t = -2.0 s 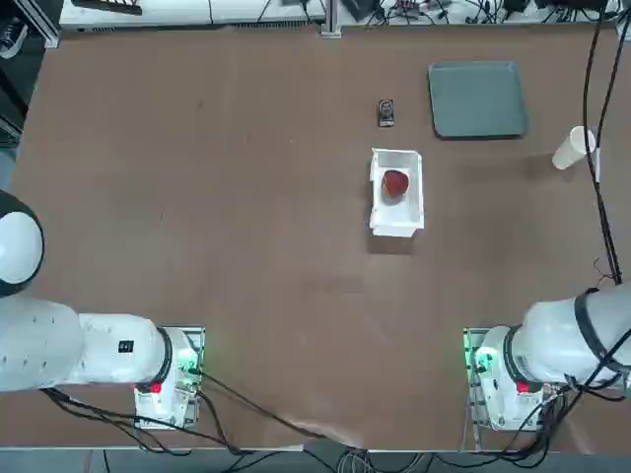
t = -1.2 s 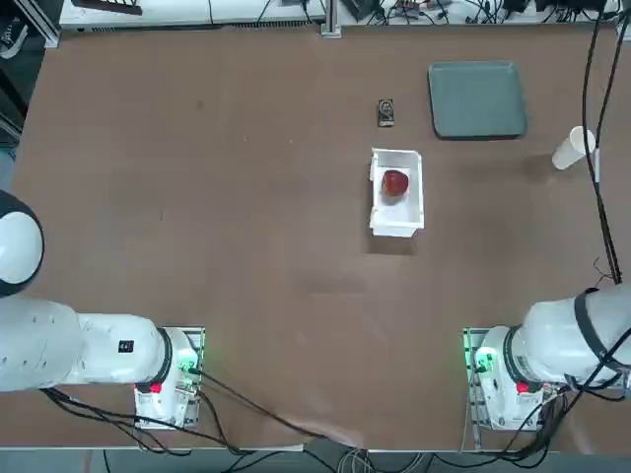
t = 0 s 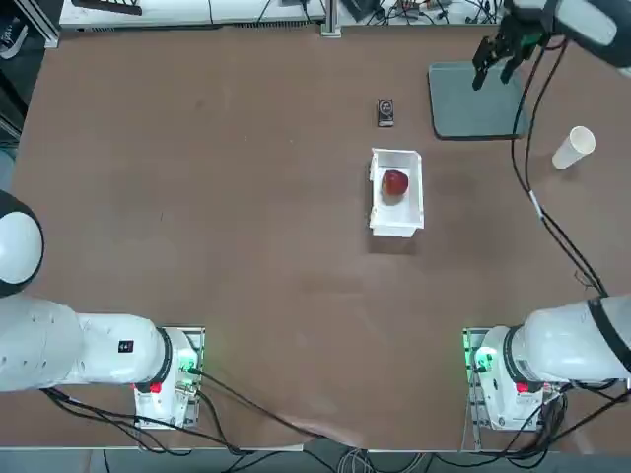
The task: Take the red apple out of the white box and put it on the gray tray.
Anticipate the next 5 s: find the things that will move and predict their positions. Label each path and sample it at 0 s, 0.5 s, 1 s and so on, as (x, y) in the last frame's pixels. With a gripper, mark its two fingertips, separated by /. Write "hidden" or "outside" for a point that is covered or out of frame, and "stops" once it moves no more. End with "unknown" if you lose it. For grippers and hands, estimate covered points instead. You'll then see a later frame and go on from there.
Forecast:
right gripper: (476, 89)/(505, 83) (472, 113)/(495, 95) (469, 123)/(484, 97) (459, 124)/(470, 94) (459, 120)/(467, 89) (447, 130)/(455, 99) (435, 139)/(442, 108) (424, 149)/(430, 118) (415, 159)/(420, 128) (406, 169)/(409, 138) (405, 176)/(402, 146)

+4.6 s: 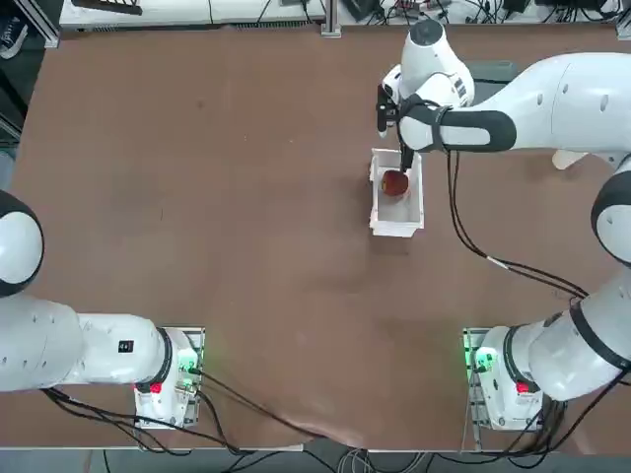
right gripper: (404, 171)/(406, 141) (406, 177)/(400, 147) (407, 183)/(394, 154) (408, 188)/(387, 161) (407, 191)/(386, 165) (406, 194)/(384, 169) (405, 199)/(383, 174) (403, 202)/(382, 177) (402, 202)/(381, 178) (400, 199)/(382, 178) (401, 192)/(382, 171)

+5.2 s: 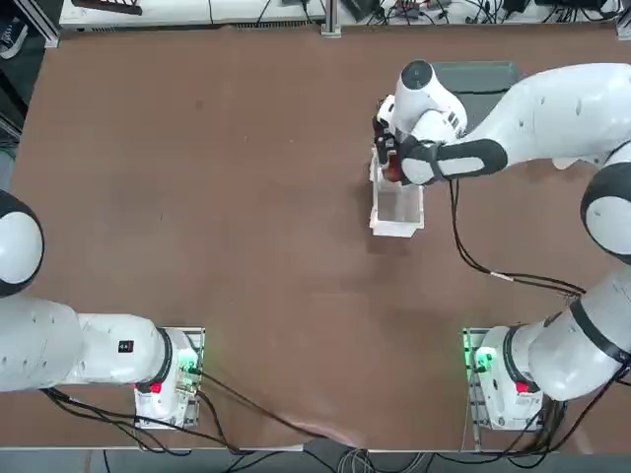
red apple: (395, 169) (406, 145) (420, 109) (443, 91) (466, 73) (475, 71) (481, 81) (488, 90) (489, 99) stops
right gripper: (405, 184)/(385, 163) (416, 160)/(397, 138) (428, 130)/(415, 103) (448, 111)/(440, 85) (468, 93)/(465, 67) (476, 91)/(474, 65) (482, 99)/(480, 74) (488, 107)/(486, 82) (489, 107)/(487, 81) (492, 97)/(490, 72) (502, 71)/(501, 47)

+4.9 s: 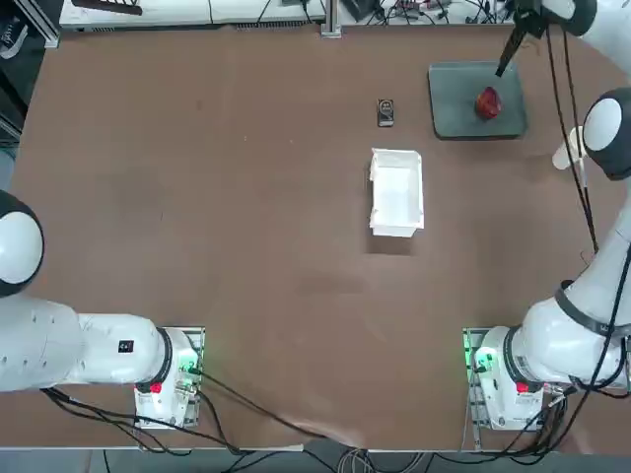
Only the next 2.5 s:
right gripper: (498, 76)/(498, 51) (513, 57)/(511, 33) (529, 39)/(528, 17) (544, 31)/(545, 9) outside outside

